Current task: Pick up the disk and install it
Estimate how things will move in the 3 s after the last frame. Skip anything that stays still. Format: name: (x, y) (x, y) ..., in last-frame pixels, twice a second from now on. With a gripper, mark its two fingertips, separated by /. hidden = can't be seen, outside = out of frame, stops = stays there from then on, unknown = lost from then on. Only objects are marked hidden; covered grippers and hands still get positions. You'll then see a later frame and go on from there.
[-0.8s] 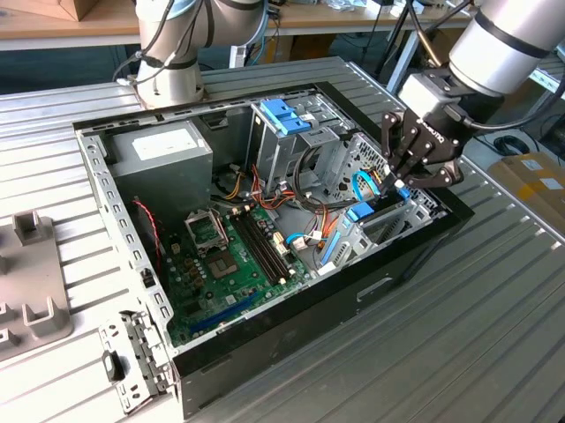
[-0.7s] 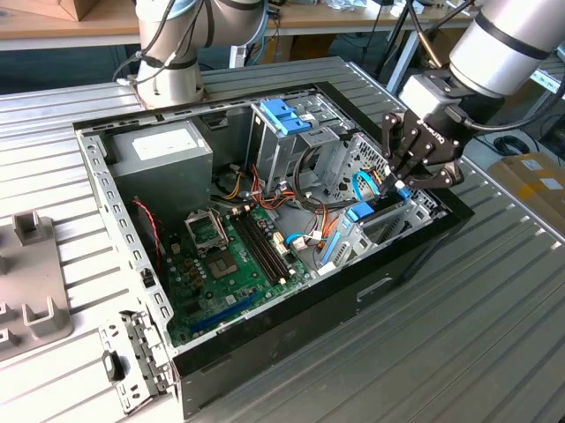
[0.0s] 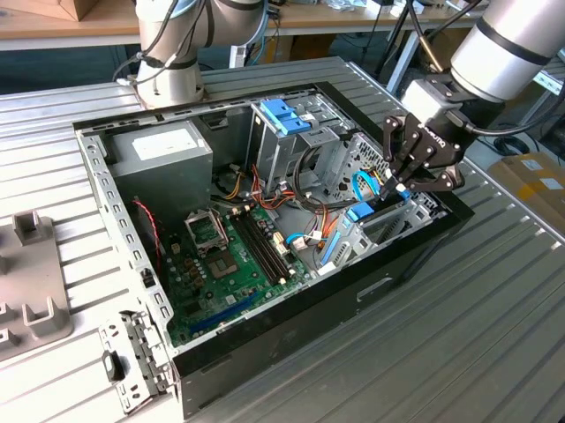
black robot gripper: (380, 197)/(384, 200) (380, 197)/(384, 200) (380, 197)/(384, 200) (384, 193)/(388, 197) (389, 190)/(394, 193) (393, 187)/(397, 191) (397, 185)/(401, 188)

